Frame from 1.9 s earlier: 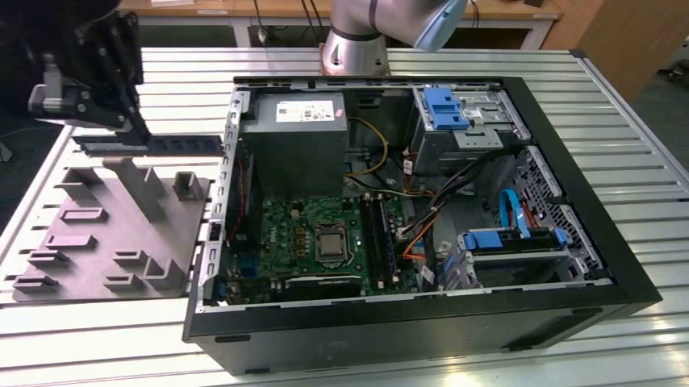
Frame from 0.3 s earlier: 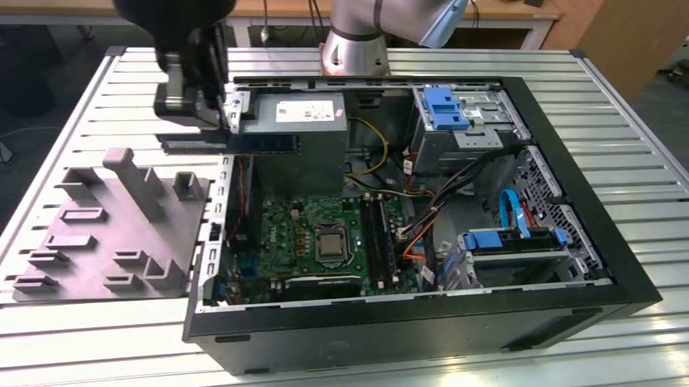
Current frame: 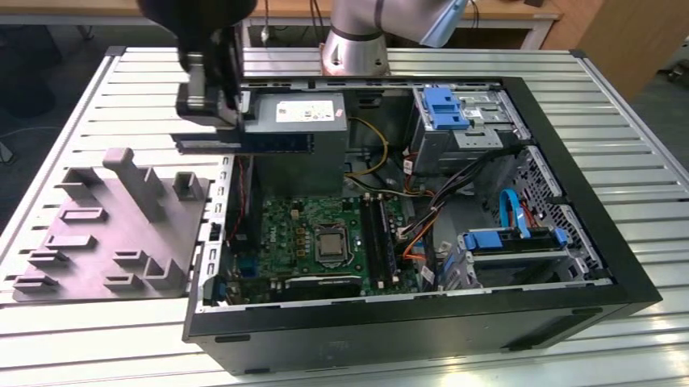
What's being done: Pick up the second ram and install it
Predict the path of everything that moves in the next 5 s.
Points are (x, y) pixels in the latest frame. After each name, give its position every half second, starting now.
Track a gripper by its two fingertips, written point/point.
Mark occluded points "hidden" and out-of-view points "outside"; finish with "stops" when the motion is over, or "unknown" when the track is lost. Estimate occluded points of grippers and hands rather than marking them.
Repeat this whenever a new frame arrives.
dark blue RAM stick: (243, 143) (266, 143) (290, 141) (310, 141) (329, 141) (347, 141) (351, 143) (350, 147) (347, 153) (344, 158) (341, 163)
gripper: (236, 146)/(235, 148) (259, 146)/(259, 147) (283, 145)/(283, 146) (306, 144)/(306, 146) (330, 143)/(330, 145) (342, 143)/(342, 144) (342, 144)/(343, 145) (342, 150)/(342, 151) (340, 155)/(340, 156) (337, 159)/(337, 161) (335, 164)/(335, 165)

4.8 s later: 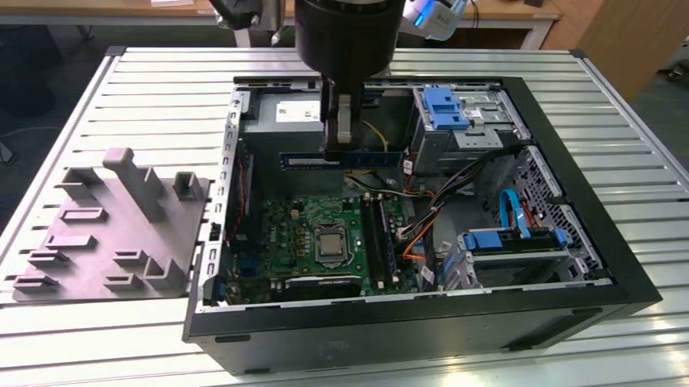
dark blue RAM stick: (341, 161) (341, 166) (340, 171) (339, 176) (339, 180) (340, 183) stops
gripper: (335, 162)/(335, 164) (334, 167)/(334, 169) (334, 172)/(334, 174) (334, 177)/(334, 179) (333, 182)/(333, 184) (333, 185)/(333, 187) stops

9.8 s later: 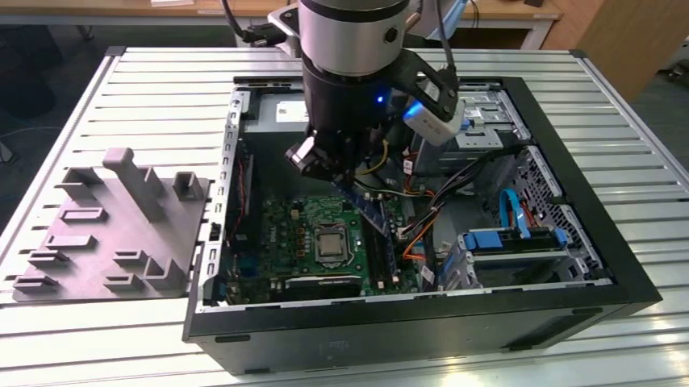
dark blue RAM stick: (348, 191) (348, 192) (348, 192) (349, 193) (349, 193) (349, 194) (349, 195) (349, 195) (353, 195) (358, 195) (363, 196)
gripper: (345, 189)/(344, 190) (346, 189)/(345, 190) (347, 189)/(346, 190) (348, 190)/(347, 190) (349, 190)/(348, 191) (350, 191)/(349, 191) (351, 191)/(349, 192) (351, 192)/(350, 192) (351, 192)/(350, 192) (356, 192)/(355, 192) (364, 192)/(363, 193)

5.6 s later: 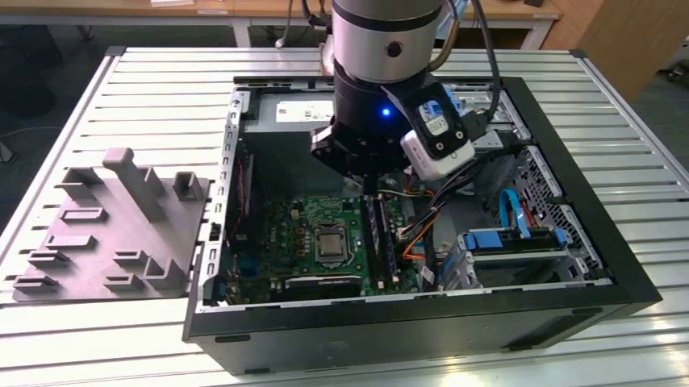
dark blue RAM stick: (370, 198) (372, 199) (374, 202) (374, 204) (374, 206) (375, 208) (378, 209) (380, 211) (379, 214) stops
gripper: (371, 194)/(369, 194) (373, 196)/(372, 196) (374, 199)/(373, 199) (375, 202)/(373, 202) (374, 204)/(373, 204) (375, 205)/(374, 205) (379, 206)/(378, 206) (381, 208)/(379, 208) (380, 211)/(379, 212) stops

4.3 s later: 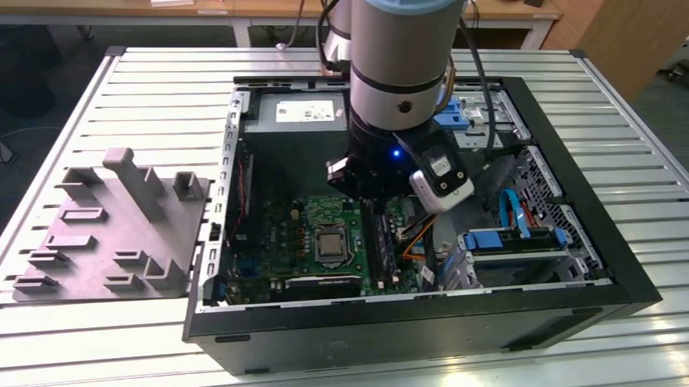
dark blue RAM stick: (378, 216) (378, 218) (377, 219) (377, 221) (377, 223) (376, 225) (375, 228) stops

